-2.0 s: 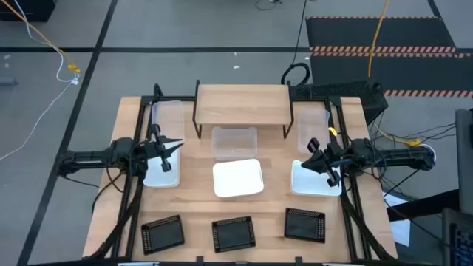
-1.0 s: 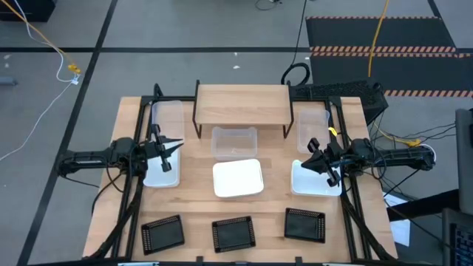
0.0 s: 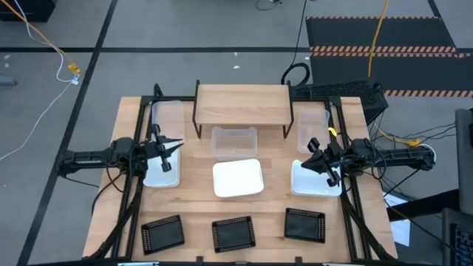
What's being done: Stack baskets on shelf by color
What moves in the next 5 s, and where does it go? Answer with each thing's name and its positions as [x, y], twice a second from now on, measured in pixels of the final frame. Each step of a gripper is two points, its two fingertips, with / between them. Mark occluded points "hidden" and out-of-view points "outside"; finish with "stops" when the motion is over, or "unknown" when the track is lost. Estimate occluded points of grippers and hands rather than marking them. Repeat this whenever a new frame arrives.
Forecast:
clear plastic container: [168, 122] [168, 122] [168, 122] [168, 122] [168, 122] [168, 122] [168, 122] [167, 120] [163, 112] [165, 101] [186, 76]
robot's left gripper: [184, 141]/[185, 144] [184, 140]/[185, 144] [177, 127]/[179, 130] [176, 127]/[178, 130] [178, 130]/[179, 133] [174, 121]/[175, 123] [178, 121]/[183, 125] [175, 125]/[182, 134] [174, 130]/[177, 133] [167, 109]/[167, 109] [195, 89]/[196, 89]
robot's right gripper: [301, 167]/[301, 167] [300, 160]/[300, 160] [304, 153]/[303, 147] [287, 142]/[288, 136] [282, 140]/[284, 133] [275, 144]/[277, 138] [276, 140]/[278, 134] [274, 146]/[275, 140] stops

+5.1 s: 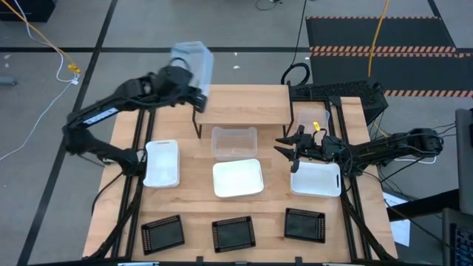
clear plastic container: [190, 71] [213, 85] [217, 93] [218, 97] [220, 98] [217, 95] [214, 97] [211, 99] stops
robot's left gripper: [205, 92]/[205, 92] [225, 106]/[226, 107] [223, 108]/[227, 110] [221, 106]/[223, 115] [204, 105]/[204, 114] [202, 111]/[202, 112] [205, 118]/[205, 119] [205, 109]/[205, 117] [239, 134]/[242, 143] [253, 141]/[257, 145] [256, 147]/[261, 152]

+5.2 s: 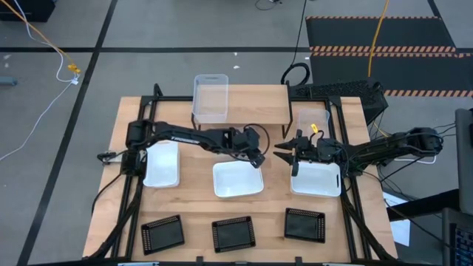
clear plastic container: [234, 143] [234, 144] [234, 144] [240, 147] [246, 150] [247, 113] [223, 84] [209, 82] [208, 94] stops
robot's left gripper: [254, 146]/[260, 151] [249, 141]/[255, 146] [248, 144]/[251, 147] [251, 146]/[251, 146] [241, 161]/[241, 161] [230, 142]/[229, 143] [205, 100]/[205, 100] [201, 108]/[201, 108] [199, 110]/[198, 113] [205, 104]/[205, 113] [202, 92]/[203, 103]

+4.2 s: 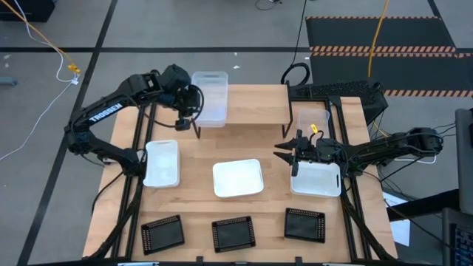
robot's left gripper: [200, 106]/[200, 111] [206, 107]/[206, 117] [205, 87]/[207, 99] [266, 126]/[266, 138] [301, 128]/[301, 139] [311, 130]/[312, 140] [307, 136]/[307, 146] [316, 143]/[315, 154] [309, 142]/[309, 151] [305, 145]/[304, 151] [300, 147]/[299, 153]
robot's right gripper: [273, 152]/[274, 146] [273, 152]/[274, 146] [273, 152]/[274, 146] [291, 148]/[290, 140] [307, 148]/[305, 139] stops

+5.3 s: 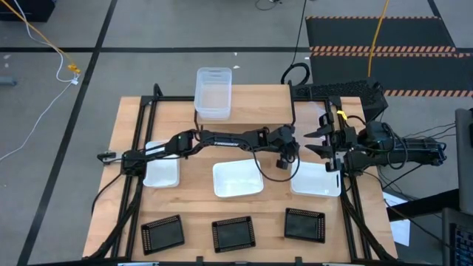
clear plastic container: [310, 126] [308, 125] [306, 118] [303, 110] [263, 87] [219, 65] [218, 64] [247, 100] [238, 91] [226, 72] [211, 71]
robot's left gripper: [300, 146]/[298, 152] [299, 149]/[299, 149] [306, 153]/[305, 153] [295, 138]/[295, 138] [237, 111]/[237, 111] [203, 93]/[203, 93] [211, 90]/[211, 91] [231, 122]/[231, 122] [229, 121]/[229, 121] [206, 96]/[206, 96] [198, 94]/[198, 94]
robot's right gripper: [306, 145]/[305, 136] [306, 145]/[305, 136] [305, 145]/[304, 136] [344, 133]/[343, 123] [336, 136]/[335, 127] [327, 138]/[326, 129] [324, 139]/[323, 130] stops

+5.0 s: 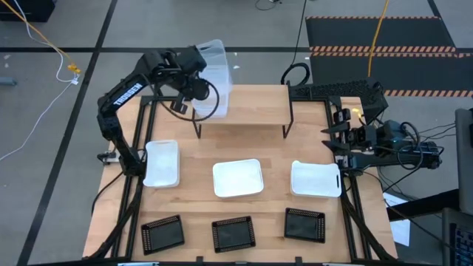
clear plastic container: [211, 71] [211, 77] [210, 76] [211, 86] stops
white plastic basket: [238, 178] [238, 178] [238, 178] [238, 178] [238, 178] [238, 178] [238, 178] [238, 178] [238, 178] [236, 168] [247, 122]
robot's left gripper: [198, 94]/[198, 94] [198, 99]/[197, 100] [193, 93]/[192, 95] [202, 83]/[202, 93] [205, 78]/[210, 87] [202, 121]/[206, 130] [213, 152]/[215, 160] [215, 174]/[212, 183] [217, 173]/[213, 179] [216, 182]/[216, 183] [234, 170]/[234, 170]
robot's right gripper: [323, 140]/[322, 131] [321, 141]/[320, 132] [321, 142]/[319, 133] [321, 141]/[320, 132] [301, 144]/[301, 136] [282, 163]/[280, 156] [275, 162]/[275, 155] stops

